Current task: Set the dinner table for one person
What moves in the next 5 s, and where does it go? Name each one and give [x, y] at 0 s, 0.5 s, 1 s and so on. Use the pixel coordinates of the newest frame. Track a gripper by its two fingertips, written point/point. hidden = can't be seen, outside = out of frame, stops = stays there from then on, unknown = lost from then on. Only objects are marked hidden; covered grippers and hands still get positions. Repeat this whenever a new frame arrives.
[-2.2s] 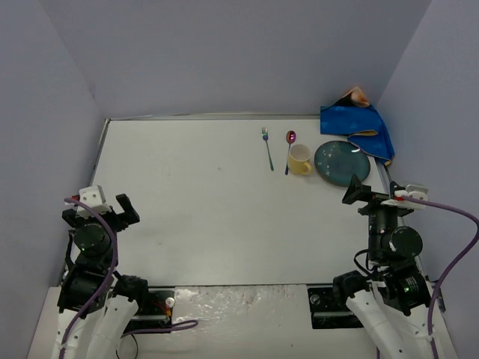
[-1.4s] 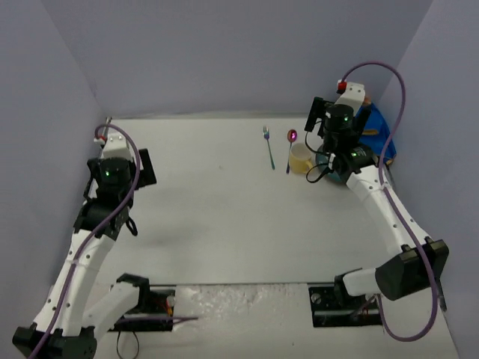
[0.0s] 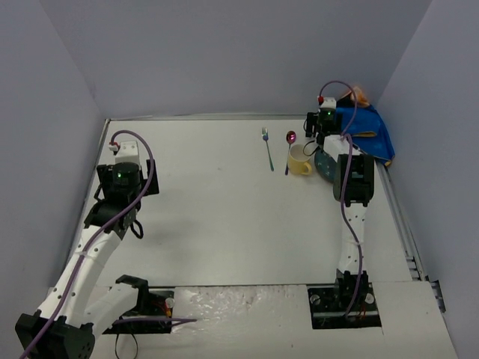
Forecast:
blue Mickey Mouse placemat: [359, 126] [359, 126] [361, 123] [342, 112] [241, 105] [224, 160] [207, 213] [206, 214] stops
robot's left gripper: [117, 183]/[147, 179] [117, 183]/[147, 179] [116, 183]/[147, 179] [113, 182]/[144, 178] [107, 183]/[138, 175] [112, 195]/[140, 184] [125, 225]/[148, 208] [114, 239]/[134, 218] [106, 240]/[126, 219] [112, 242]/[132, 222] [119, 251]/[135, 233]
robot's right gripper: [313, 129]/[330, 130] [328, 130]/[332, 131] [333, 120]/[333, 120] [314, 38]/[314, 38] [223, 34]/[223, 34] [231, 101]/[231, 101] [256, 187]/[256, 187] [258, 188]/[258, 188] [255, 192]/[255, 192] [255, 194]/[255, 194] [255, 196]/[255, 196]

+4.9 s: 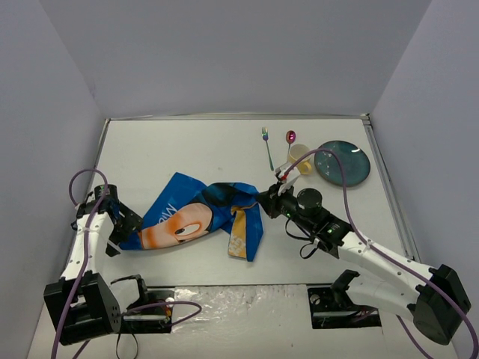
blue Mickey Mouse placemat: [204, 217] [203, 207] [202, 196] [197, 178] [169, 118] [190, 178] [193, 187] [193, 191] [191, 181] [187, 171] [184, 168]
robot's left gripper: [119, 252]/[137, 232] [125, 246]/[129, 241] [127, 236]/[127, 236] [99, 128]/[99, 128] [83, 116]/[83, 116] [113, 220]/[125, 204] [107, 213]/[127, 194] [130, 219]/[149, 203] [125, 198]/[142, 184] [117, 179]/[134, 167] [113, 173]/[134, 160]
robot's right gripper: [255, 196]/[255, 196] [257, 196]/[257, 196] [258, 191]/[258, 191] [252, 106]/[252, 106] [256, 118]/[256, 118] [262, 203]/[272, 197] [258, 202]/[275, 197] [254, 205]/[269, 202] [246, 191]/[259, 190] [237, 178]/[249, 177] [240, 176]/[254, 175]

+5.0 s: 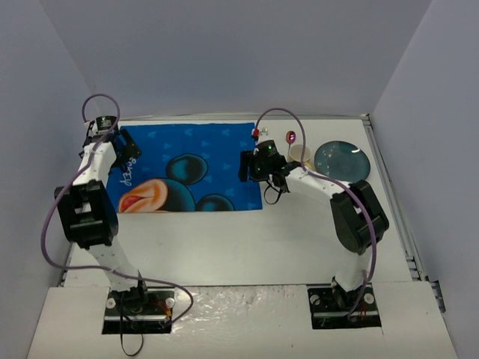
robot's left gripper: [114, 171]/[134, 158] [126, 202]/[145, 189] [113, 204]/[132, 189] [111, 197]/[130, 184] [110, 184]/[130, 169] [172, 163]/[191, 156] [186, 166]/[199, 160] [169, 151]/[190, 143] [138, 177]/[165, 171] [137, 179]/[164, 175] [135, 179]/[163, 175]
robot's right gripper: [240, 175]/[254, 173] [240, 200]/[252, 200] [237, 199]/[248, 199] [237, 201]/[250, 201] [258, 163]/[275, 162] [286, 175]/[302, 178] [291, 185]/[305, 188] [304, 175]/[321, 183] [343, 171]/[354, 191] [346, 170]/[352, 189] [348, 171]/[349, 180]

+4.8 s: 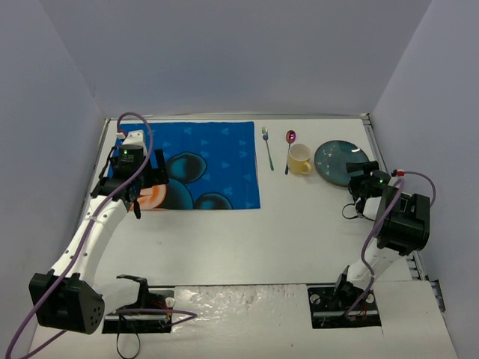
dark teal plate: [342, 163] [342, 164] [347, 160] [347, 139] [300, 147] [246, 159] [228, 164] [225, 165] [223, 166] [215, 168] [183, 153]
robot's left gripper: [135, 179]/[163, 175] [136, 179]/[164, 175] [138, 179]/[165, 174] [146, 176]/[172, 171] [168, 168]/[189, 160] [186, 163]/[201, 151] [196, 175]/[208, 163] [204, 173]/[213, 163] [208, 166]/[208, 166] [204, 173]/[204, 173] [169, 158]/[169, 158]
robot's right gripper: [347, 166]/[351, 183] [349, 180]/[349, 180] [353, 179]/[353, 179] [361, 159]/[361, 159] [301, 144]/[302, 144] [258, 163]/[258, 164] [250, 168]/[250, 169] [245, 171]/[245, 172] [245, 169]/[245, 170] [241, 163]/[253, 170] [269, 157]/[287, 162]

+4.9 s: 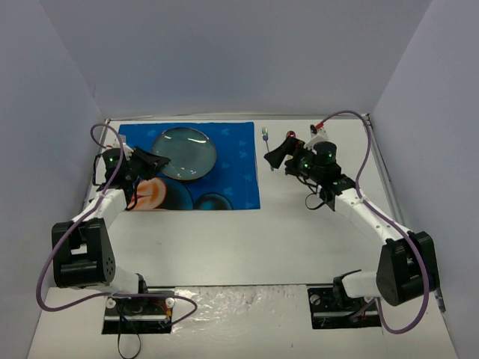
robot's left gripper: [170, 159]/[170, 159] [171, 154]/[171, 154] [171, 154]/[171, 154] [172, 159]/[172, 158] [174, 164]/[174, 164] [172, 168]/[176, 158] [159, 180]/[169, 164] [126, 175]/[147, 160] [131, 186]/[158, 181] stops
robot's right gripper: [265, 156]/[283, 162] [275, 159]/[293, 165] [276, 161]/[294, 166] [276, 165]/[294, 171] [276, 166]/[293, 171] [277, 167]/[295, 171] [283, 169]/[303, 174] [293, 160]/[317, 162] [299, 167]/[317, 165] [300, 171]/[309, 169] [305, 170]/[306, 169]

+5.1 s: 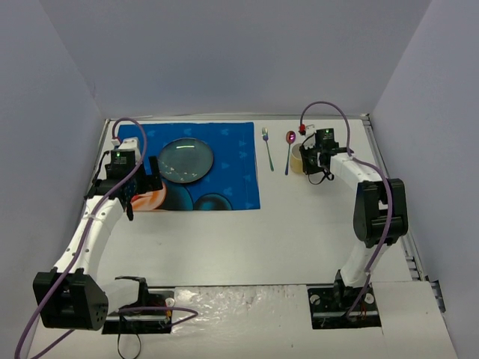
yellow mug: [302, 159] [293, 154] [259, 123] [248, 124] [242, 127] stops
robot's right gripper: [305, 169]/[306, 169] [297, 159]/[298, 159] [265, 131]/[266, 131] [252, 130]/[254, 129] [247, 134]/[248, 133] [244, 133]/[245, 132] [243, 135]/[244, 134] [240, 133]/[252, 126] [271, 121]/[293, 119] [280, 140]/[299, 142] [285, 149]/[293, 150]

